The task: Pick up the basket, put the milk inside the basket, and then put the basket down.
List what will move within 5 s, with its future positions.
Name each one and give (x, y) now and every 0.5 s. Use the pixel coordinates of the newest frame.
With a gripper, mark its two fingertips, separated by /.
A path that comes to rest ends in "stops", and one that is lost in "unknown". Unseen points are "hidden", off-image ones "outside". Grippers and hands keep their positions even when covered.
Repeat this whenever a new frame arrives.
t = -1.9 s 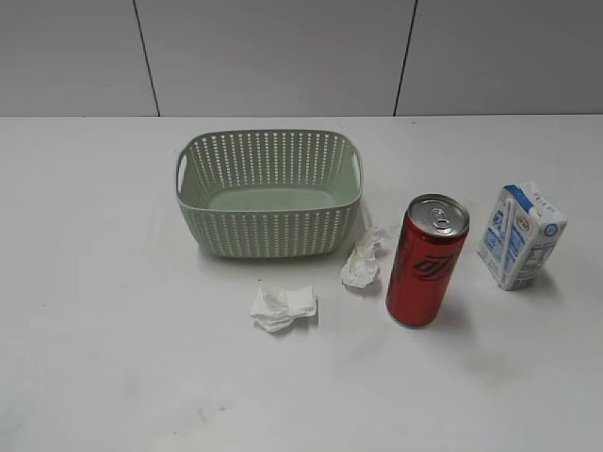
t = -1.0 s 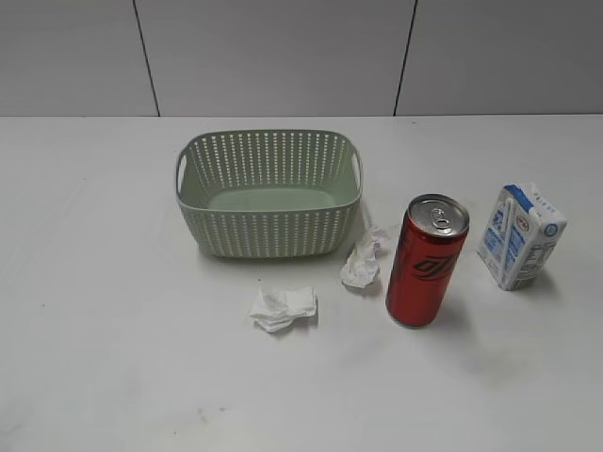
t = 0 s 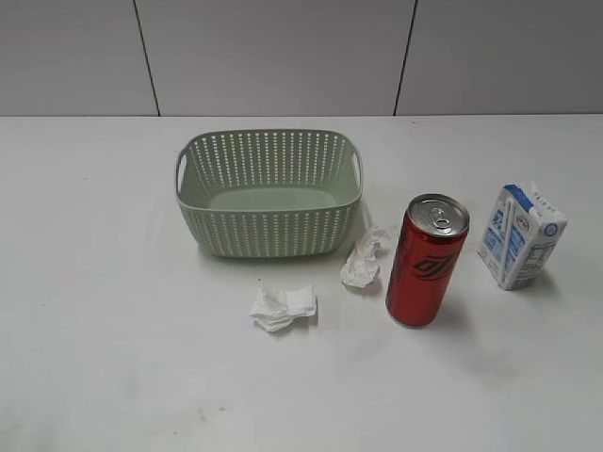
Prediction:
green plastic basket: (269, 193) (269, 193) (269, 193) (269, 193) (269, 193) (269, 193) (269, 194) (260, 164) (239, 171) (219, 262) (207, 325)
robot's left gripper: outside outside (11, 109)/(64, 105) (144, 142)/(188, 145) (162, 182)/(205, 182) (174, 197)/(204, 196) (198, 197)/(198, 197) (178, 167)/(178, 167) (141, 171)/(142, 170) (117, 296)/(118, 296) (100, 340)/(101, 340)

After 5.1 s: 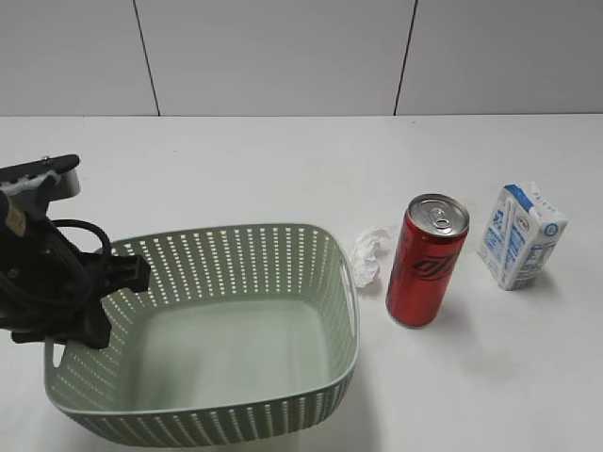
green plastic basket: (205, 335) (198, 339) (194, 344) (194, 344) (194, 345) (194, 345) (195, 345) (196, 349) (197, 349) (196, 349) (192, 356)
blue and white milk carton: (522, 236) (522, 236) (523, 236) (524, 236) (533, 229) (575, 190) (599, 171) (487, 157) (259, 241) (238, 305) (238, 331)
robot's right gripper: outside outside (530, 209)/(585, 198) (505, 240)/(553, 229) (513, 241)/(539, 236) (573, 188)/outside outside (471, 160)/(504, 144) (225, 251)/(259, 225) (222, 314)/(250, 289) (206, 326)/(263, 278)

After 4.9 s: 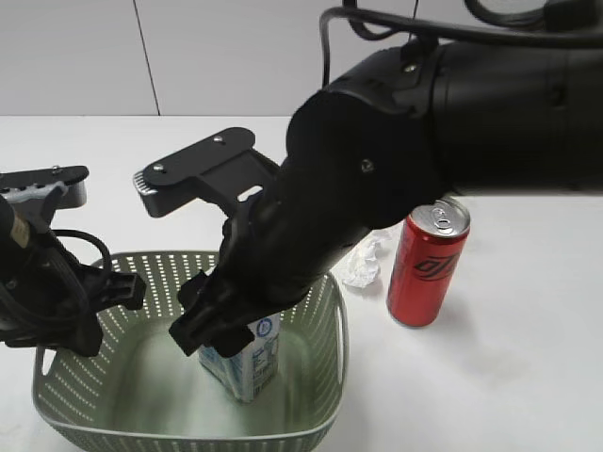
green plastic basket: (192, 356) (189, 359) (187, 361) (187, 362) (187, 363) (188, 361) (191, 360) (198, 352) (214, 308) (222, 185) (255, 179)
blue and white milk carton: (238, 331) (234, 334) (232, 336) (232, 336) (232, 337) (233, 335) (234, 334) (240, 325) (251, 279) (249, 162) (277, 159)
robot's left gripper: (92, 344)/(93, 344) (87, 350)/(88, 350) (87, 351)/(88, 351) (88, 351)/(88, 351) (87, 353)/(87, 353) (87, 352)/(88, 352) (90, 352)/(90, 352) (97, 349)/(97, 349) (111, 309)/(112, 309) (128, 185)/(129, 185) (178, 181)/(178, 181)
robot's right gripper: (209, 333)/(262, 287) (284, 190)/(347, 159) (505, 128)/(568, 112) outside outside outside outside stops

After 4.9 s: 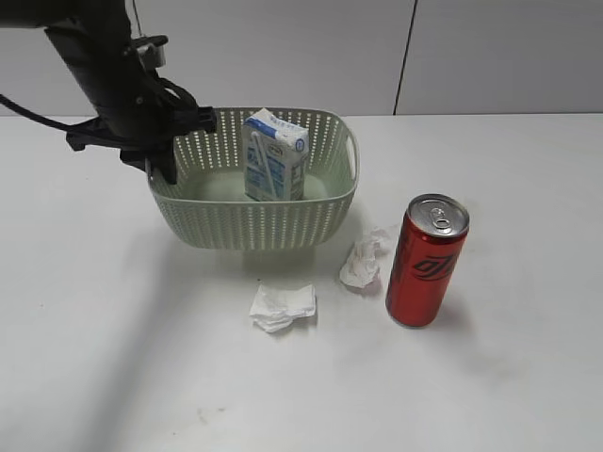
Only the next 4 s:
green plastic basket: (253, 178) (264, 185) (275, 196) (278, 200) stops
blue and white milk carton: (275, 157) (286, 167) (295, 179) stops
robot's left gripper: (173, 178)/(173, 178) (191, 188)/(191, 188) (197, 187)/(204, 186) (160, 178)/(215, 172) (25, 85)/(91, 81) outside outside outside outside

